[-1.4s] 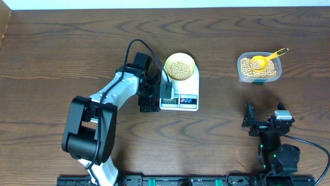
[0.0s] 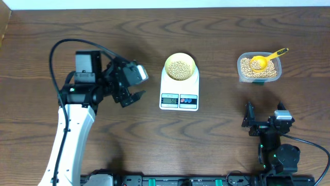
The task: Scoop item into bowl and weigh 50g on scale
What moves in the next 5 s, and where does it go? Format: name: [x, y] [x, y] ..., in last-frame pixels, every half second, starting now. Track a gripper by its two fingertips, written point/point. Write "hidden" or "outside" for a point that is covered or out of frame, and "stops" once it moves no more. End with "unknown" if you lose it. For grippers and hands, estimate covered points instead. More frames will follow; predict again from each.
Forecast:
robot's left gripper: [134, 65]/[144, 91] [138, 89]/[148, 113] [130, 84]/[145, 105] [114, 89]/[139, 103] [104, 96]/[133, 105] [102, 101]/[129, 107] stops

